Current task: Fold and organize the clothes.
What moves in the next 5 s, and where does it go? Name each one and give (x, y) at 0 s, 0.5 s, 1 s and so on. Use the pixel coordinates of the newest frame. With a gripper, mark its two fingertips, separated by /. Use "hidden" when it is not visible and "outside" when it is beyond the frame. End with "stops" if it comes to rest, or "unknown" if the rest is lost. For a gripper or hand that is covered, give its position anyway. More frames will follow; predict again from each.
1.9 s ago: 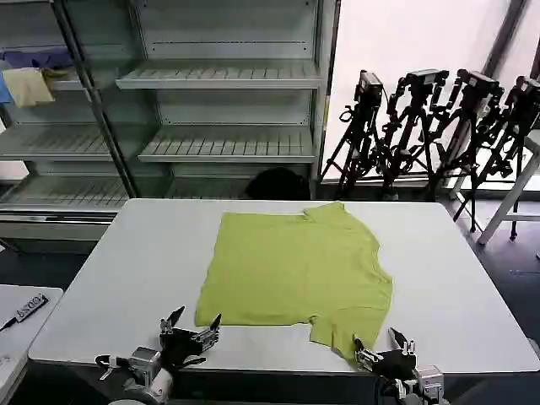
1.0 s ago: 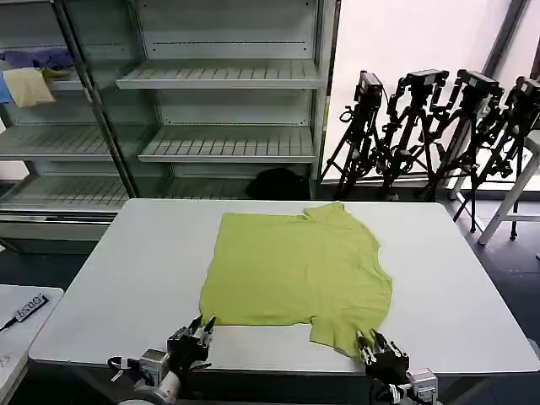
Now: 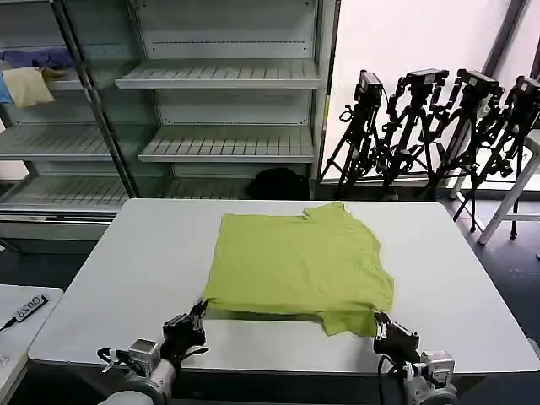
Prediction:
lime green T-shirt: (301, 266) (300, 260) (299, 254) (298, 250) (298, 249) (298, 250) (299, 250) (299, 250) (298, 251) (296, 253) (295, 255)
robot's left gripper: (207, 299)/(207, 299) (210, 284)/(210, 284) (215, 272)/(215, 272) (216, 268)/(216, 268) (201, 260)/(230, 265) (202, 262)/(231, 267) (207, 272)/(235, 277) (207, 275)/(235, 280) (223, 279)/(223, 279) (223, 282)/(223, 282) (215, 282)/(215, 282)
robot's right gripper: (374, 294)/(374, 294) (372, 266)/(372, 266) (366, 255)/(366, 255) (363, 250)/(363, 250) (353, 245)/(381, 242) (364, 255)/(394, 252) (376, 267)/(397, 265) (381, 276)/(394, 274) (387, 276)/(387, 276) stops

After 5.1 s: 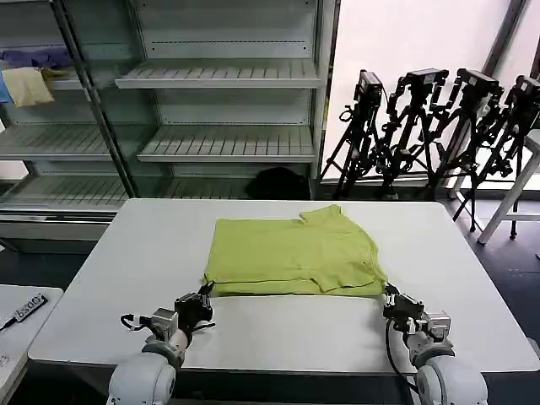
lime green T-shirt: (294, 256) (287, 270) (282, 281) (279, 288) (276, 296) stops
robot's left gripper: (212, 282)/(212, 282) (195, 285)/(195, 285) (181, 307)/(181, 307) (173, 331)/(173, 331) (156, 326)/(188, 332) (157, 316)/(189, 322) (155, 292)/(187, 296) (155, 262)/(186, 265) (166, 243)/(195, 247) (175, 238)/(202, 243) (180, 243)/(203, 248)
robot's right gripper: (383, 276)/(383, 276) (380, 278)/(380, 278) (375, 306)/(375, 306) (376, 331)/(376, 331) (361, 324)/(394, 316) (363, 306)/(396, 300) (359, 282)/(391, 278) (345, 249)/(374, 246) (326, 225)/(353, 222) (316, 224)/(340, 222) (313, 229)/(337, 227)

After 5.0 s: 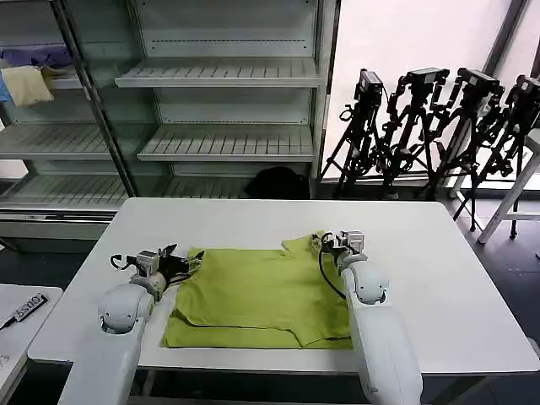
lime green T-shirt: (275, 298) (275, 298) (275, 297) (275, 296) (275, 295) (274, 299) (274, 307) (275, 311) (275, 311) (275, 311) (281, 310)
robot's left gripper: (180, 243)/(203, 248) (186, 247)/(202, 250) (198, 253)/(199, 253) (198, 250)/(198, 250) (196, 242)/(196, 242) (194, 251)/(195, 251) (192, 270)/(192, 270) (192, 283)/(192, 283) (181, 282)/(204, 288) (177, 279)/(204, 286) (167, 273)/(196, 277)
robot's right gripper: (313, 229)/(337, 227) (315, 232)/(329, 230) (321, 234)/(324, 234) (324, 232)/(324, 232) (328, 222)/(328, 222) (335, 245)/(335, 245) (336, 268)/(336, 268) (338, 277)/(338, 277) (329, 287)/(358, 281) (342, 293)/(371, 285) (349, 283)/(380, 277)

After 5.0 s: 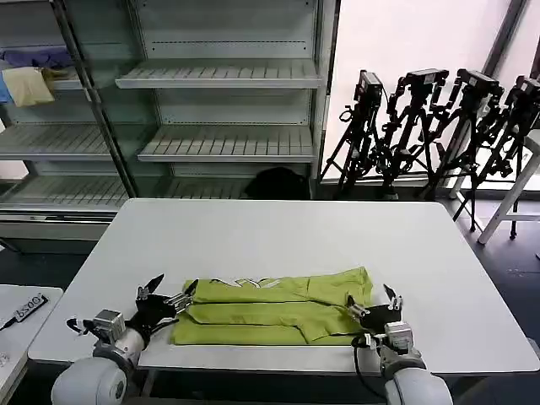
lime green T-shirt: (281, 310) (281, 310) (281, 310) (281, 310) (281, 310) (281, 310) (283, 310) (284, 310) (277, 309) (240, 305) (181, 298)
robot's left gripper: (167, 273)/(196, 277) (167, 290)/(198, 291) (169, 298)/(200, 297) (172, 303)/(202, 301) (173, 304)/(202, 299) (174, 301)/(202, 294) (190, 302)/(193, 301) (200, 307)/(200, 307) (190, 301)/(190, 301) (153, 279)/(153, 279) (89, 262)/(89, 262)
robot's right gripper: (349, 281)/(380, 275) (347, 247)/(379, 244) (345, 244)/(376, 241) (344, 246)/(375, 243) (342, 248)/(374, 245) (341, 250)/(372, 246) (342, 250)/(373, 247) (344, 249)/(375, 245) (344, 250)/(376, 247) (347, 252)/(379, 248) (349, 255)/(380, 252)

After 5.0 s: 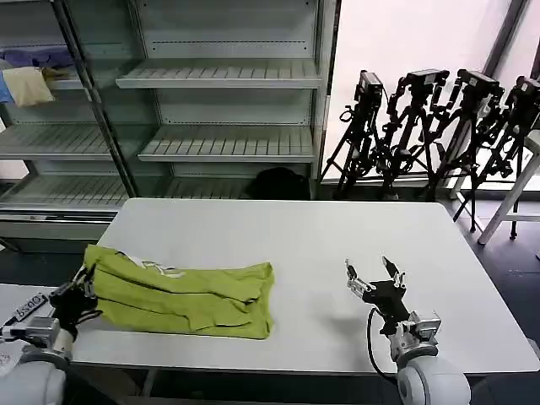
lime green T-shirt: (182, 298) (180, 296) (201, 298) (206, 300) (208, 300) (209, 301) (209, 301) stops
robot's left gripper: (93, 264)/(93, 264) (113, 256)/(113, 256) (194, 262)/(194, 262) (226, 273)/(226, 273) (230, 276)/(258, 290) (249, 285)/(277, 298) (260, 287)/(289, 297) (197, 253)/(228, 259) (149, 269)/(179, 272) (159, 286)/(180, 287) (177, 293)/(178, 293)

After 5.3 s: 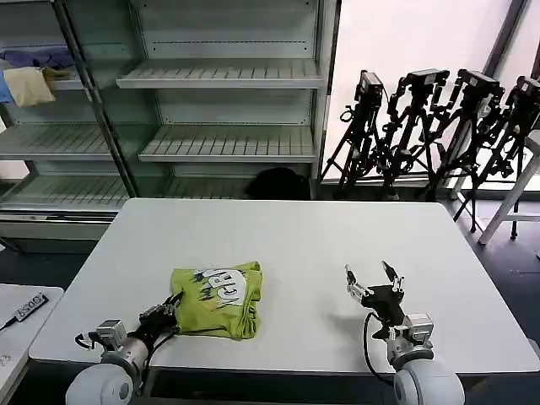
lime green T-shirt: (215, 301) (196, 296) (116, 283) (158, 286) (201, 290) (227, 292) (229, 293) (229, 293) (228, 293) (238, 292) (246, 292)
robot's left gripper: (181, 292)/(181, 292) (160, 283)/(160, 283) (82, 252)/(82, 252) (124, 241)/(124, 241) (248, 277)/(248, 277) (259, 267)/(286, 284) (221, 232)/(251, 243) (154, 227)/(187, 231) (143, 241)/(177, 242) (140, 247)/(175, 247) (141, 252)/(175, 252)
robot's right gripper: (348, 260)/(379, 256) (350, 260)/(381, 256) (351, 261)/(382, 258) (358, 267)/(389, 264) (360, 271)/(390, 269) (336, 271)/(365, 268) (280, 282)/(308, 278) (259, 287)/(286, 288) (265, 288)/(266, 288) (267, 289)/(267, 289) (292, 278)/(292, 278)

